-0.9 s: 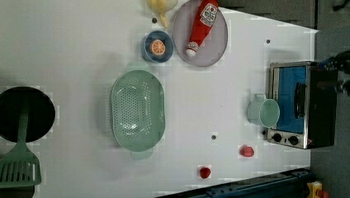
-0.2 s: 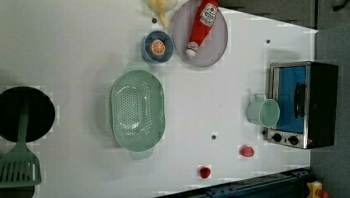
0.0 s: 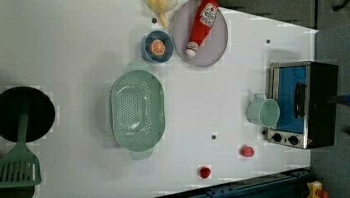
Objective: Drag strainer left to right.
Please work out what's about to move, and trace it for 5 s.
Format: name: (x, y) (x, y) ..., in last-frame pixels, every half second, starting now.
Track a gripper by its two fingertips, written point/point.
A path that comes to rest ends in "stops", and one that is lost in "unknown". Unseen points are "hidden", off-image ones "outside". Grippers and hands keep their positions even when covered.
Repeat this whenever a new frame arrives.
green oval strainer: (138, 110) (138, 110) (138, 110) (138, 110) (141, 110) (149, 109) (164, 106) (183, 106) (203, 106) (216, 106) (228, 105)
robot gripper: (343, 72)/(328, 100) (229, 98)/(237, 125) (169, 102)/(182, 129) (153, 89)/(158, 117) (150, 95)/(154, 121) (153, 97)/(157, 122) (167, 95)/(170, 120) (186, 95)/(188, 119) (205, 96)/(207, 118) (217, 95)/(219, 117) (229, 94)/(230, 115)

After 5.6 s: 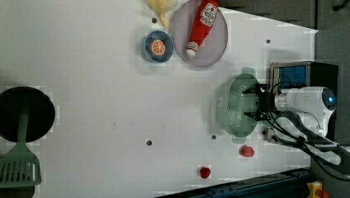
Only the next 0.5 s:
robot gripper: (242, 92)/(243, 113) (276, 81)/(282, 106)

